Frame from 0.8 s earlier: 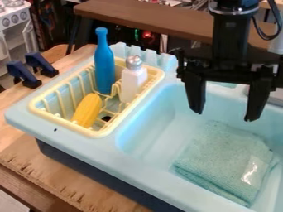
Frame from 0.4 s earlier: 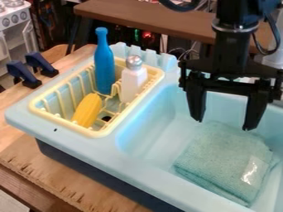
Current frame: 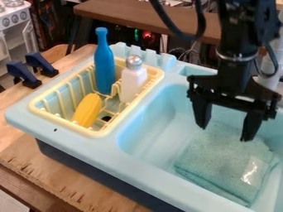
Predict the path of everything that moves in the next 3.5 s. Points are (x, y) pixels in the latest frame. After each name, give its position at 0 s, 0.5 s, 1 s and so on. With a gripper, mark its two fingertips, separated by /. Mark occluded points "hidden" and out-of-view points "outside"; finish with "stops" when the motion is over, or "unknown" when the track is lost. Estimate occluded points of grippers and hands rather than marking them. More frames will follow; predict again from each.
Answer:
folded teal cloth: (226, 162) (226, 162) (225, 164) (222, 171) (219, 177) (215, 180) (212, 173) (209, 167)
black robot gripper: (203, 128)/(244, 140) (202, 138)/(239, 151) (200, 149)/(237, 164) (196, 162)/(236, 179) (193, 174)/(235, 193) (192, 180)/(237, 200) (202, 156)/(252, 173) (210, 136)/(264, 152)

